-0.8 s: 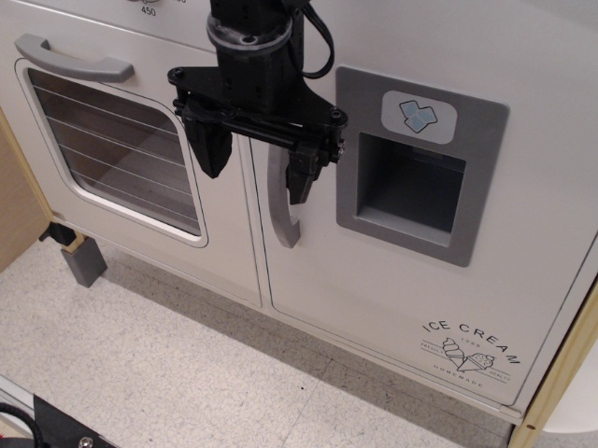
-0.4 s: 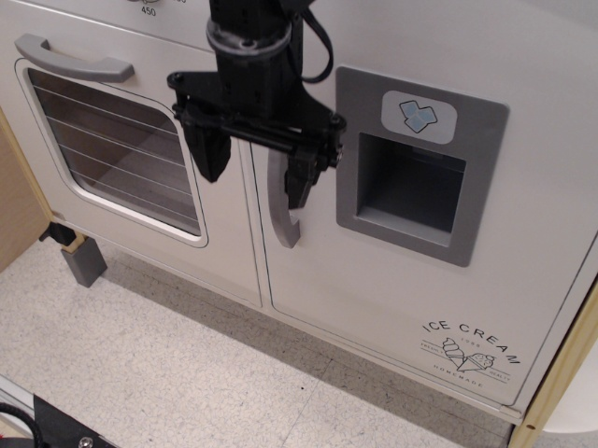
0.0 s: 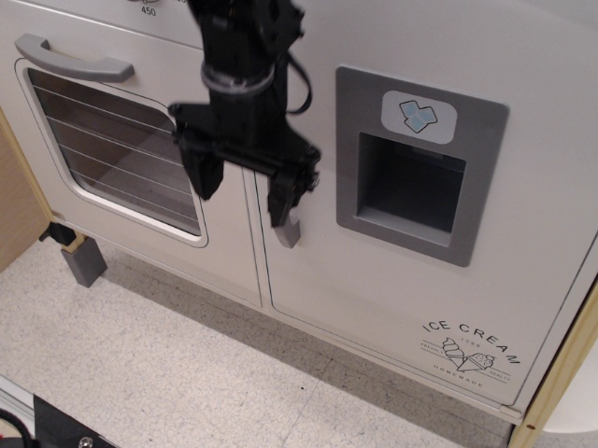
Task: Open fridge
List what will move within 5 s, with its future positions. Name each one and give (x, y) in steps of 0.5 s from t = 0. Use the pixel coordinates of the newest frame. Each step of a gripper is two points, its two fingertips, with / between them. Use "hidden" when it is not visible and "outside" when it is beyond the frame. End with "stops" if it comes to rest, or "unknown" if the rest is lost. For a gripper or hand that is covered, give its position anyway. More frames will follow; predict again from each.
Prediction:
white toy fridge door: (419, 167) (419, 167) (419, 167) (419, 167) (405, 179) (398, 186) (400, 184) (403, 181) (402, 182) (394, 190) (387, 197)
black robot gripper: (206, 199)/(278, 227) (218, 200)/(281, 225) (247, 199)/(299, 221) (260, 199)/(291, 211) (241, 237)/(266, 247) (155, 241)/(202, 258) (49, 180)/(122, 192) (51, 119)/(129, 116) (93, 108)/(172, 102) (108, 102)/(188, 97) (124, 95)/(202, 90)

